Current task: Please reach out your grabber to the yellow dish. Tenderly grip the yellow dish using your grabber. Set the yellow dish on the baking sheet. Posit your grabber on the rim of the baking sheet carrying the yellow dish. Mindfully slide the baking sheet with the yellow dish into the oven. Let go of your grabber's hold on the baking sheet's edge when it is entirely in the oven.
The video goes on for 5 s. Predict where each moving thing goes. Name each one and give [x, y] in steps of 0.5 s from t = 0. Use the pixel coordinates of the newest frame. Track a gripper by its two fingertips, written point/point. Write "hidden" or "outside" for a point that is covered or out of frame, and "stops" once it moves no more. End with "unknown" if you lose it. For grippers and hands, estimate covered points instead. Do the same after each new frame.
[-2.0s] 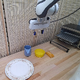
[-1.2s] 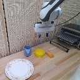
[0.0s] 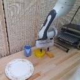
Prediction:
yellow dish: [40, 53] [40, 53] [38, 54] [38, 50] [40, 40] [40, 33] [46, 27] [53, 26] [59, 25] [65, 25] [66, 30]
gripper: [48, 50]/[42, 51] [47, 52]/[41, 53] [45, 53]/[41, 54] [44, 50]/[43, 51] [45, 40]/[45, 40] [46, 33]/[46, 33] [51, 28]/[51, 28] [58, 25]/[58, 25] [64, 25]/[64, 25] [70, 27]/[70, 27] [73, 31]/[73, 31]

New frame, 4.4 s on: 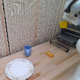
yellow dish: [64, 25] [66, 29] [67, 33] [67, 35] [66, 35] stops
gripper: [69, 26]/[68, 26] [72, 30]/[72, 30] [73, 35]/[73, 35] [71, 36]/[71, 36] [72, 36]/[70, 35] [74, 32]/[69, 30] [71, 28]/[65, 26] [71, 24]/[64, 23] [74, 22]/[66, 22] [75, 21]/[67, 22] [75, 19]/[67, 21]

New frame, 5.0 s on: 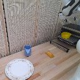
gripper: [75, 19]/[67, 21] [76, 18]/[68, 21] [74, 18]/[67, 23] [69, 22]/[63, 27] [67, 23]/[62, 28] [65, 26]/[61, 32] [61, 31]/[58, 36] [62, 33]/[59, 38] [63, 35]/[60, 40] [63, 37]/[61, 41] [63, 40]/[63, 41]

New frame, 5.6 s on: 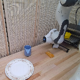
yellow dish: [66, 35] [67, 34] [67, 34] [68, 34] [68, 34] [68, 34] [67, 35] [68, 35] [68, 34] [70, 33] [72, 33]
grey metal baking sheet: [68, 37] [69, 36] [69, 36] [69, 36] [69, 36] [69, 36] [69, 37] [70, 37] [70, 36] [72, 35] [74, 35]
gripper: [63, 40]/[63, 40] [64, 37]/[64, 37] [64, 38]/[64, 38] [65, 38]/[64, 38] [65, 37]/[64, 38] [65, 37]/[64, 38] [64, 39]/[64, 39] [65, 38]/[65, 39] [66, 38]/[65, 38] [68, 37]/[68, 37] [71, 36]/[70, 37]

